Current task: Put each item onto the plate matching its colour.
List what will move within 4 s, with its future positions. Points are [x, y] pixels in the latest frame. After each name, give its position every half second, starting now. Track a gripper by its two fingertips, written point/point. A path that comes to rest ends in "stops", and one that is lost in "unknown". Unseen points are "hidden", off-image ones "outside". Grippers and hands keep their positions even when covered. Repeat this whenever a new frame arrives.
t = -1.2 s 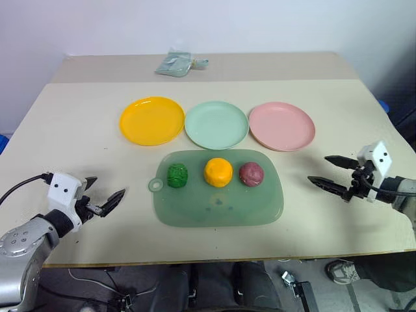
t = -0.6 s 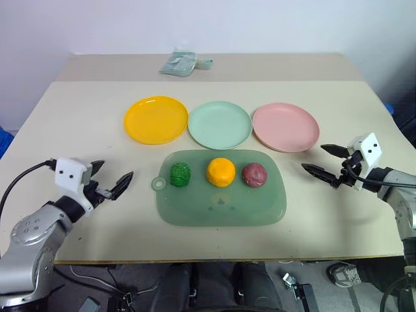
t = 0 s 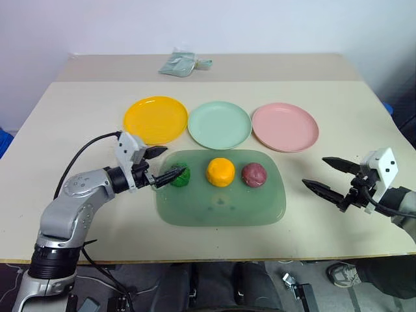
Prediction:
green ball: [180, 175] [182, 170] [203, 143] [227, 117] [238, 119] [243, 120] [241, 120] [239, 120] [237, 120]
yellow ball: [221, 172] [221, 172] [224, 172] [226, 172] [214, 155] [172, 112] [165, 115] [158, 118] [153, 120]
reddish-purple ball: [255, 175] [255, 175] [257, 175] [259, 176] [259, 176] [259, 176] [270, 158] [280, 139] [291, 129]
left gripper: [187, 167]/[168, 148] [187, 179]/[176, 161] [206, 152]/[193, 135] [227, 141]/[213, 120] [217, 158]/[207, 137] [178, 112]/[161, 103] [192, 142]/[178, 126] [206, 172]/[194, 149] [218, 196]/[207, 168]
right gripper: [302, 180]/[322, 159] [287, 184]/[305, 161] [273, 189]/[291, 165] [264, 193]/[281, 168] [265, 186]/[283, 161] [264, 181]/[282, 155] [269, 161]/[286, 143] [274, 142]/[289, 131] [278, 129]/[292, 124]

